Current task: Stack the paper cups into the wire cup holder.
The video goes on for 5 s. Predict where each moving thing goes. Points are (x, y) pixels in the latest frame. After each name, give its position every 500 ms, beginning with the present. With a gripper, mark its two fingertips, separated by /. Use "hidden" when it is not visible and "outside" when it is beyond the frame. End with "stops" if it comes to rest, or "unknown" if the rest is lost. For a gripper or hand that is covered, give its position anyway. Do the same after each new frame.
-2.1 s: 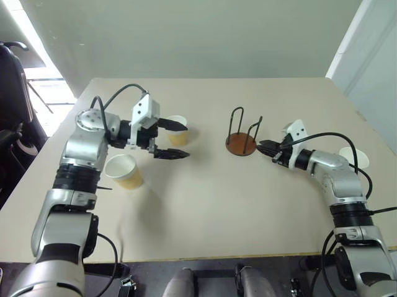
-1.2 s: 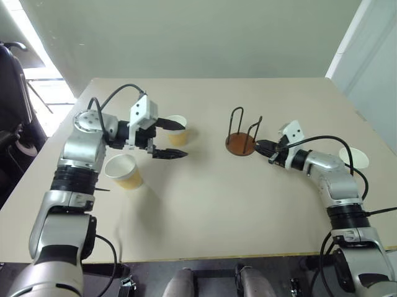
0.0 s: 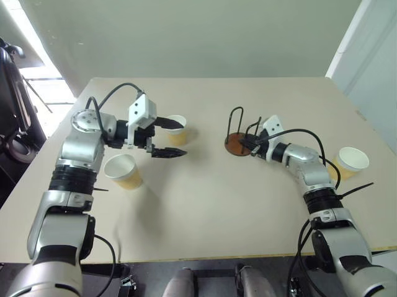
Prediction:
wire cup holder with wooden base: (241, 136) (237, 143) (231, 152) (225, 160) (221, 165) stops
left gripper: (187, 153)/(184, 127) (187, 153)/(184, 128) (187, 154)/(184, 129) (187, 154)/(185, 128) (187, 153)/(185, 127) (187, 152)/(185, 126) (185, 149)/(182, 123) (175, 145)/(175, 119) (167, 143)/(169, 116) (163, 143)/(166, 118) (169, 147)/(173, 121)
right gripper: (239, 141)/(241, 137) (235, 147)/(237, 144) (232, 155)/(232, 152) (227, 163)/(228, 160) (225, 170)/(226, 165) (231, 172)/(231, 160) (245, 160)/(246, 147) (249, 147)/(250, 134) (251, 139)/(251, 125) stops

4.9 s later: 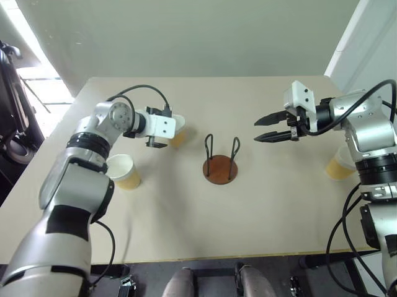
yellow and white paper cup: (176, 130) (175, 130) (173, 131) (183, 116) (203, 100) (215, 105) (221, 122) (223, 133) (223, 157) stops
left gripper: (167, 145)/(172, 120) (171, 145)/(175, 123) (173, 142)/(177, 124) (184, 128)/(189, 110) (201, 116)/(209, 96) (212, 121)/(222, 101) (215, 137)/(228, 116) (215, 147)/(229, 127) (207, 155)/(224, 139) (242, 118)/(252, 83) (224, 125)/(230, 96)
right gripper: (254, 139)/(254, 124) (254, 139)/(255, 125) (255, 140)/(256, 125) (260, 142)/(259, 126) (267, 142)/(266, 126) (272, 147)/(270, 130) (273, 147)/(270, 131) (272, 150)/(269, 134) (272, 150)/(270, 134) (284, 153)/(283, 137) (319, 162)/(318, 147)

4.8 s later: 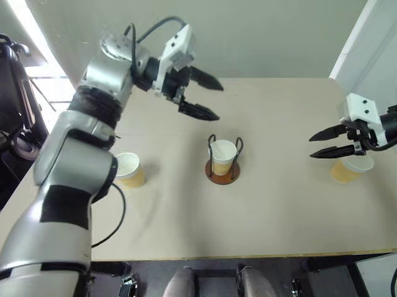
yellow and white paper cup: (351, 165) (351, 165) (351, 165) (351, 165) (350, 165) (347, 163) (341, 153) (319, 131) (287, 119) (256, 117) (232, 121)
left gripper: (220, 119)/(224, 90) (230, 135)/(239, 106) (229, 136)/(238, 108) (228, 137)/(237, 109) (228, 135)/(237, 107) (215, 149)/(225, 121) (202, 152)/(210, 125) (197, 150)/(202, 124) (194, 154)/(199, 128) (190, 159)/(195, 134) (187, 163)/(192, 137)
right gripper: (310, 156)/(309, 140) (334, 172)/(332, 158) (344, 173)/(342, 159) (354, 175)/(353, 161) (345, 179)/(345, 161) (344, 175)/(343, 158) (339, 164)/(336, 147) (319, 144)/(315, 124) (290, 134)/(284, 113) (259, 132)/(252, 112) (237, 136)/(229, 116)

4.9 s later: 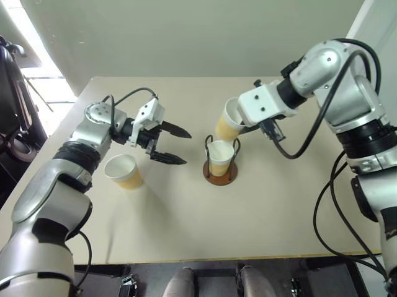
wire cup holder with wooden base: (221, 164) (221, 164) (221, 164) (220, 164) (219, 165) (218, 164) (216, 164) (214, 164) stops
yellow and white paper cup: (221, 158) (221, 158) (221, 158) (220, 159) (219, 160) (218, 160) (216, 160) (214, 160) stops
yellow and white paper cup: (233, 119) (228, 128) (224, 138) (223, 144) (221, 150) (218, 153) (217, 152) (215, 152) stops
left gripper: (187, 163)/(192, 137) (188, 163)/(193, 137) (188, 161)/(193, 135) (186, 149)/(188, 124) (183, 138)/(184, 113) (161, 140)/(164, 115) (126, 167)/(141, 140) (110, 182)/(132, 153) (102, 189)/(125, 160) (103, 193)/(124, 164) (116, 186)/(130, 163)
right gripper: (238, 134)/(230, 114) (234, 142)/(225, 123) (233, 148)/(223, 129) (237, 135)/(231, 119) (242, 122)/(239, 109) (254, 111)/(253, 99) (260, 105)/(260, 93) (262, 108)/(262, 96) (261, 112)/(260, 101) (258, 118)/(257, 107) (254, 123)/(252, 111)

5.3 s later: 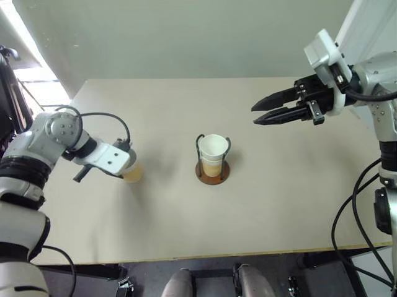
yellow and white paper cup: (213, 160) (214, 160) (216, 160) (217, 160) (220, 159) (221, 159) (220, 159) (220, 160) stops
yellow and white paper cup: (213, 152) (215, 152) (216, 152) (218, 152) (220, 152) (221, 152) (221, 153) (220, 154) stops
yellow and white paper cup: (125, 164) (153, 133) (189, 104) (211, 93) (213, 112) (215, 123) (217, 128) (218, 136) (221, 149) stops
left gripper: (123, 178)/(133, 160) (152, 150)/(163, 129) (187, 122)/(197, 101) (206, 112)/(218, 90) (207, 129)/(220, 107) (208, 139)/(222, 117) (209, 143)/(223, 122) (212, 144)/(228, 122) (224, 124)/(233, 99) (197, 91)/(181, 77) (196, 118)/(180, 114)
right gripper: (253, 122)/(251, 110) (262, 123)/(260, 112) (271, 125)/(269, 113) (277, 128)/(274, 116) (278, 131)/(275, 120) (278, 135)/(275, 124) (278, 136)/(275, 125) (277, 136)/(274, 125) (277, 132)/(276, 122) (279, 112)/(283, 105) (263, 120)/(269, 116)

